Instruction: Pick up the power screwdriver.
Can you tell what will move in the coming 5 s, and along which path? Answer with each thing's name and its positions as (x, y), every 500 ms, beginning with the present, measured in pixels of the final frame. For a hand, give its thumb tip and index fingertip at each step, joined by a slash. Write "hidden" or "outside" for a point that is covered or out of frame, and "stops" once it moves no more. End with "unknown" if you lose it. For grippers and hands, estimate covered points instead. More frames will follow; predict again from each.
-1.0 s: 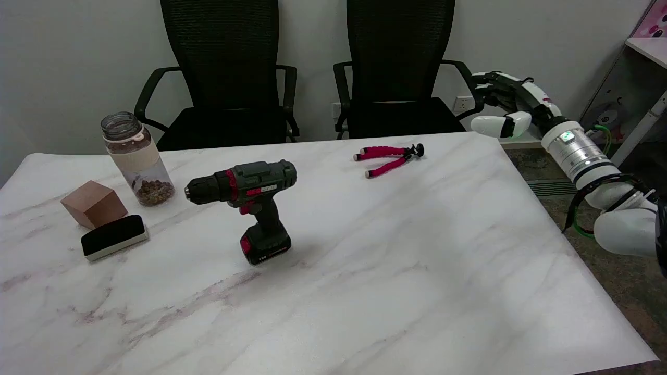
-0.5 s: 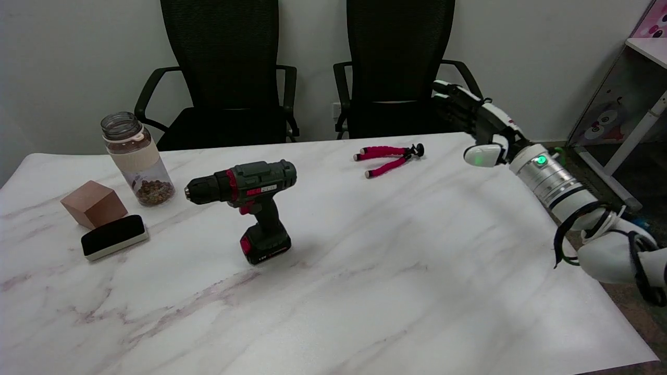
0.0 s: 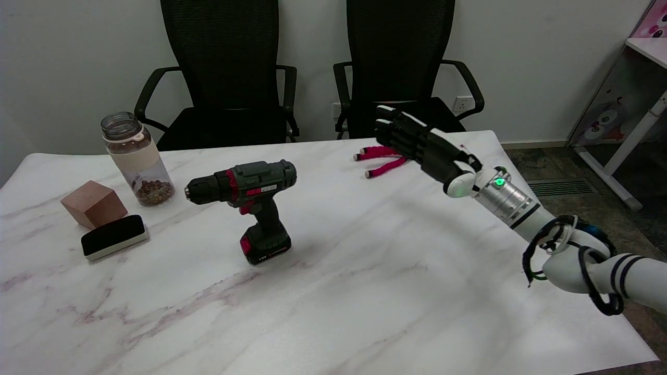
black and white robot hand: (449, 190)/(378, 107) (419, 192)/(343, 119) (379, 196)/(304, 131) (349, 209)/(271, 141) (330, 221)/(249, 154) (317, 229)/(240, 162) (302, 238)/(234, 174) (286, 240)/(232, 184) (270, 237)/(234, 192) (256, 235)/(237, 199) (253, 231)/(245, 202)

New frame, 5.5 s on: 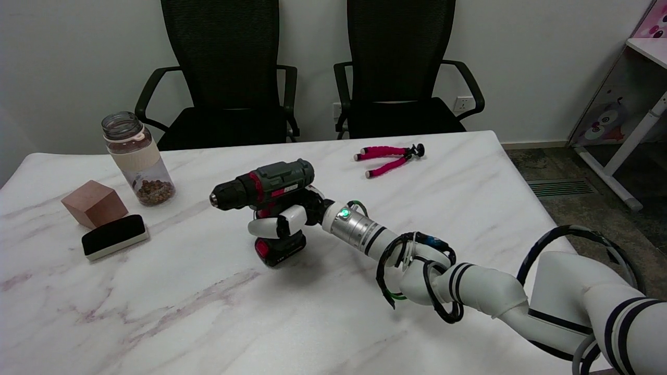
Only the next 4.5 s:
dark green and red power screwdriver: (269, 204) (267, 203) (263, 198) (257, 189) (251, 180) (255, 141) (259, 102) (263, 63) (262, 52) (261, 41)
black and white robot hand: (250, 227)/(253, 205) (246, 223)/(252, 206) (239, 216)/(247, 202) (231, 207)/(240, 195) (223, 199)/(233, 187) (224, 159)/(235, 146) (226, 118)/(237, 104) (227, 78)/(239, 63) (224, 66)/(237, 51) (221, 53)/(236, 39)

